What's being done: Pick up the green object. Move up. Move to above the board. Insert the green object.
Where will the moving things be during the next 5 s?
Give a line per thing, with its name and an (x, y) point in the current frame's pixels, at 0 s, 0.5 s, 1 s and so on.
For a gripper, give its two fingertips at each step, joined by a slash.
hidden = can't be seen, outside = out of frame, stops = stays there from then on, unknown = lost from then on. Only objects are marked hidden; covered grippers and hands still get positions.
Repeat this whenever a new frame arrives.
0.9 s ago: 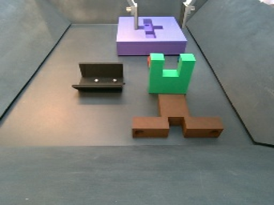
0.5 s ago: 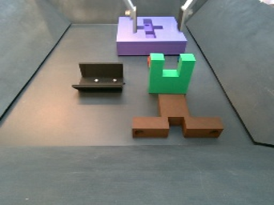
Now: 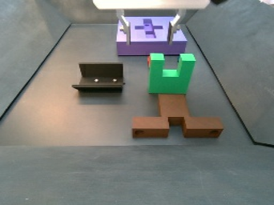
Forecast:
green U-shaped block: (171, 75) (171, 75) (170, 75) (169, 76) (171, 76) (174, 73) (175, 68) (185, 26) hidden hidden hidden
gripper: (128, 42)/(166, 42) (130, 55)/(165, 56) (133, 63)/(166, 65) (143, 66)/(158, 67) (148, 67)/(163, 67) (151, 67)/(166, 67) (152, 65)/(167, 65) (155, 19)/(174, 20) outside outside outside

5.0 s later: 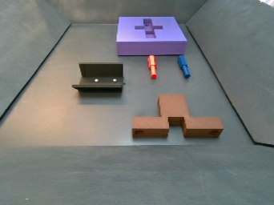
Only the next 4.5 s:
green U-shaped block: hidden hidden hidden (151, 4) (149, 10) (149, 13) (152, 14) (152, 17) (151, 23) (151, 24)
gripper: outside outside outside outside (130, 1)/(141, 2) (133, 4)/(144, 5) (136, 4)/(146, 5) (136, 7)/(146, 8) (135, 15)/(145, 16) (135, 17)/(145, 18)

